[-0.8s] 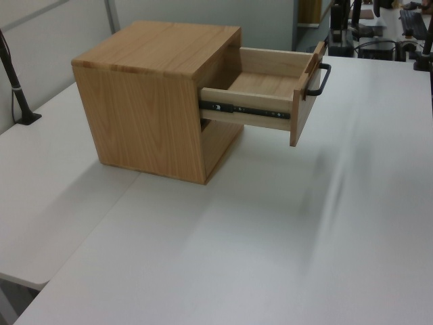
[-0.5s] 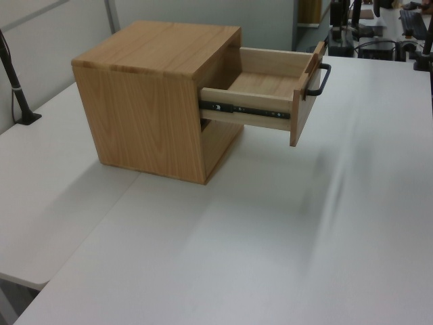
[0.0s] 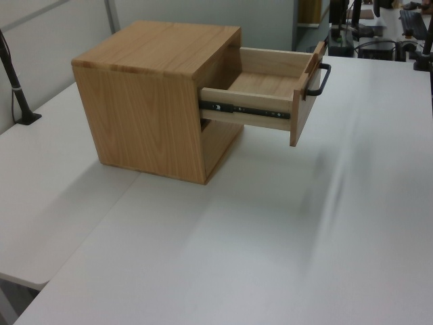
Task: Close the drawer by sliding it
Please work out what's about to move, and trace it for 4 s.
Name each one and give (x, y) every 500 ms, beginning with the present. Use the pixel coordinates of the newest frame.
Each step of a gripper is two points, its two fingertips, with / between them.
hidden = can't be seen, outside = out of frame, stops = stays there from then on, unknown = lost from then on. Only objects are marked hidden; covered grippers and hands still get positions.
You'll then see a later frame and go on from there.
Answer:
wooden drawer with black handle: (262, 88) (262, 88) (262, 88) (262, 88) (259, 88) (239, 84) (201, 79) (180, 76) (177, 75)
gripper: (343, 24)/(336, 37) (342, 25)/(336, 37) (347, 35)/(346, 43) (355, 63)/(355, 64) (336, 91)/(337, 92) (302, 84)/(302, 85) (264, 90)/(263, 91) (233, 83)/(232, 83) (258, 70)/(256, 72)

